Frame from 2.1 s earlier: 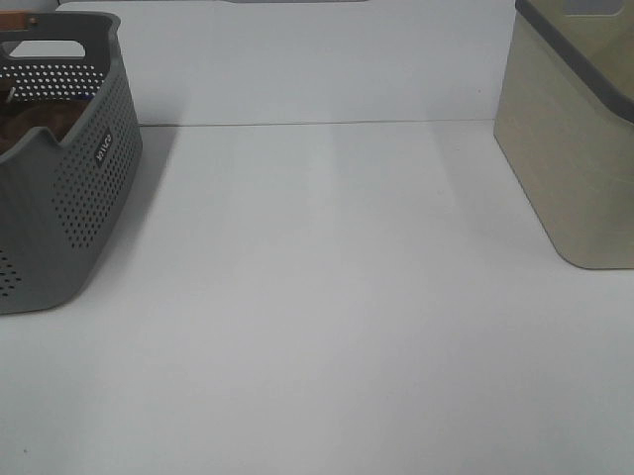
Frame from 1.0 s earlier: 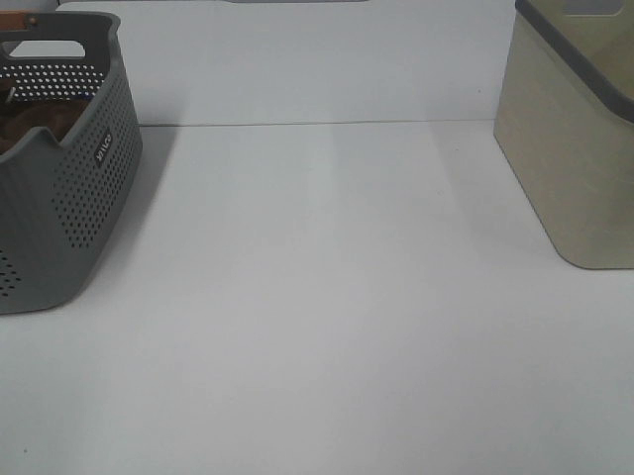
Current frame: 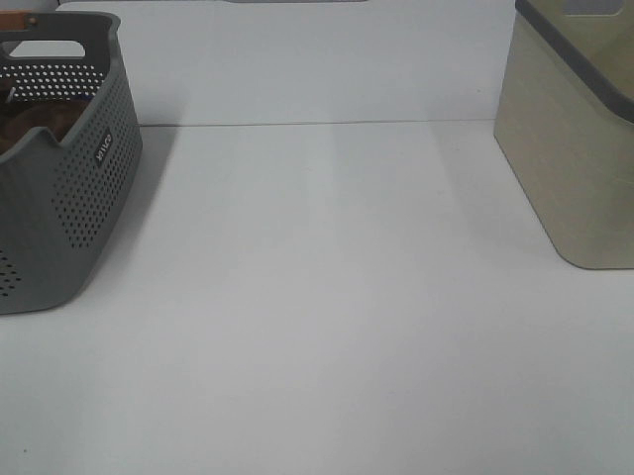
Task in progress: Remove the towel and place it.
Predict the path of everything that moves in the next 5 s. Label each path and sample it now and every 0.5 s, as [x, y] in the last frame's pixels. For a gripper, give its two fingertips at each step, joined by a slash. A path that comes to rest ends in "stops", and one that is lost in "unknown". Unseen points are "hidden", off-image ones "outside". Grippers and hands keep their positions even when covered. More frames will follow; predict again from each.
left gripper: outside outside outside outside outside outside outside outside outside [0, 58]/[11, 58] [0, 80]/[22, 76]

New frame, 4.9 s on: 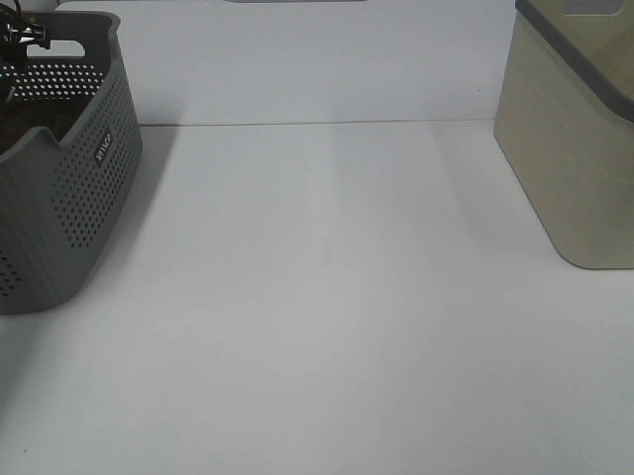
brown towel: [36, 121] [36, 121] [36, 121] [34, 119] [32, 108] [30, 94] [67, 75] [107, 55] [159, 64] [207, 78] [228, 83]
left gripper: [0, 77]/[22, 74] [0, 96]/[24, 89] [2, 110]/[18, 107] [0, 106]/[6, 106] outside outside outside outside outside outside outside
right gripper: outside outside outside outside outside outside outside outside outside [566, 298]/[567, 279] [462, 228]/[471, 210]

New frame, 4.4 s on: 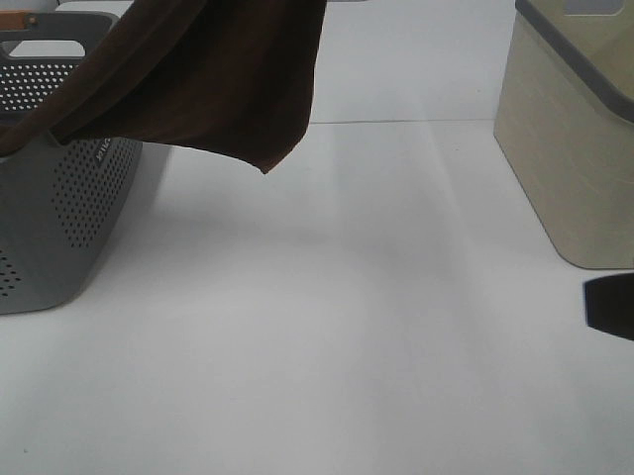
brown towel: [203, 77] [224, 82] [245, 86] [248, 87] [245, 87] [268, 111] [343, 105] [385, 105] [376, 119] [367, 105] [376, 59]
right gripper: [586, 312]/[586, 293] [482, 242]/[490, 224] [378, 172]/[394, 155] [329, 153]/[344, 140] [337, 143]/[341, 135] [350, 146]/[352, 137] [482, 64]/[484, 56] outside outside outside outside

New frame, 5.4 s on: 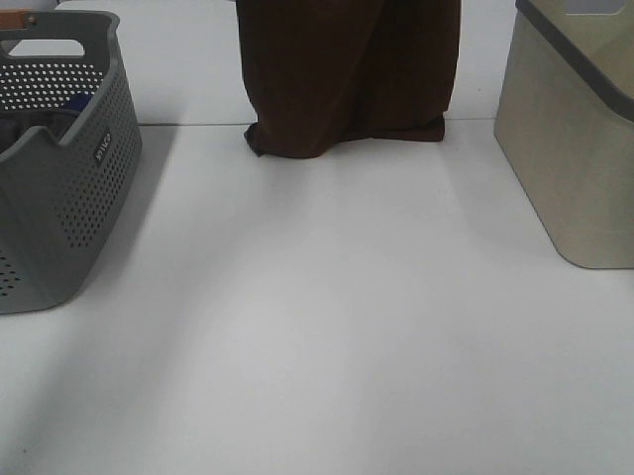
brown towel: [347, 69] [355, 102] [355, 146] [352, 183] [352, 257] [358, 308] [362, 328] stops
left gripper: outside [224, 14]/[233, 16] [215, 67]/[224, 68] [199, 192]/[210, 193] [162, 343]/[177, 345] [147, 439]/[165, 440] [130, 456]/[177, 472] [106, 423]/[201, 469] [120, 314]/[208, 348] [137, 200]/[213, 218] [166, 119]/[231, 125]
right gripper: outside [461, 24]/[469, 25] [449, 94]/[457, 95] [471, 210]/[481, 211] [536, 368]/[551, 372] [570, 450]/[589, 452] [566, 459]/[598, 460] [539, 431]/[596, 434] [497, 318]/[549, 319] [454, 198]/[498, 197] [423, 113]/[459, 109]

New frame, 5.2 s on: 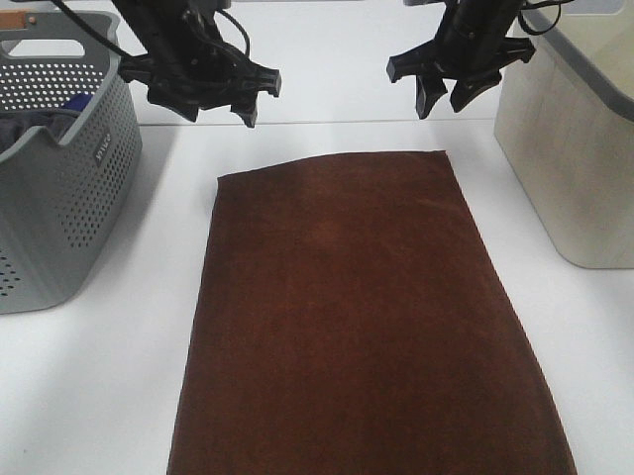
brown towel: [363, 332] [363, 332] [363, 332] [363, 332] [363, 332] [363, 333] [364, 333] [362, 330] [361, 326] [346, 306] [332, 288]
left gripper: [191, 122]/[252, 128] [209, 146]/[264, 153] [210, 146]/[265, 153] [210, 146]/[265, 153] [216, 161]/[267, 166] [222, 177]/[270, 179] [235, 189]/[266, 188] [243, 163]/[264, 162] [251, 136]/[261, 136] [250, 106]/[257, 106] [248, 81]/[254, 81]
right gripper: [422, 119]/[456, 112] [418, 145]/[449, 137] [429, 168]/[460, 163] [436, 172]/[444, 171] [441, 174]/[447, 173] [445, 176]/[451, 175] [449, 178]/[455, 177] [448, 175]/[454, 174] [447, 173]/[453, 172] [438, 115]/[444, 115] [428, 60]/[434, 62]

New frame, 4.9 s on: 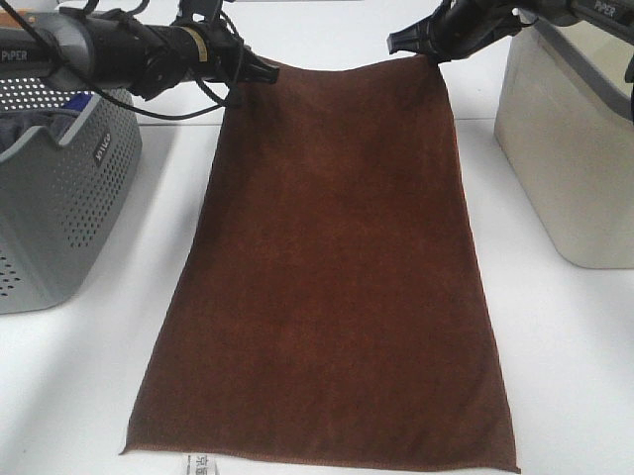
brown towel: [332, 287] [332, 292] [332, 302] stops
left gripper: [248, 79]/[254, 79] [253, 90]/[260, 90] [245, 93]/[266, 93] [254, 44]/[275, 45] outside [124, 0]/[169, 10] outside outside outside outside outside
right gripper: [429, 57]/[436, 59] [418, 79]/[427, 81] [410, 96]/[437, 91] [408, 52]/[448, 50] [415, 22]/[464, 21] [469, 5]/[521, 4] [508, 21]/[570, 20] [562, 105]/[606, 110] [627, 213]/[632, 227] outside outside

